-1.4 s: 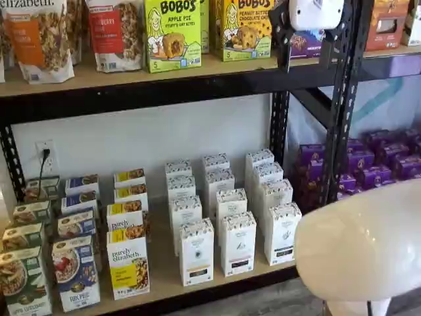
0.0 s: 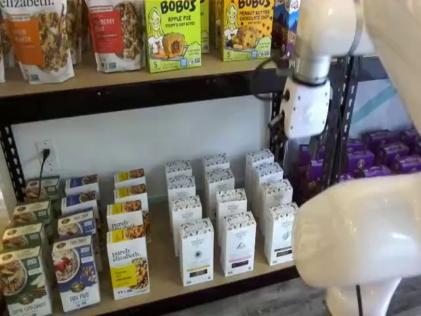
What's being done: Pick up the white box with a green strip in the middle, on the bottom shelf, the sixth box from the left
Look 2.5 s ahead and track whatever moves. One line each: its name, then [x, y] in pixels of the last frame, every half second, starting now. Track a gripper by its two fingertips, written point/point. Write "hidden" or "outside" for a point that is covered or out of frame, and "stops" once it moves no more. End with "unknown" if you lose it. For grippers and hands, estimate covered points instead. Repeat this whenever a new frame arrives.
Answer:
black two-finger gripper: [280, 166]/[315, 161] [280, 205]/[314, 198] [277, 224]/[309, 218] [273, 233]/[305, 226] stops

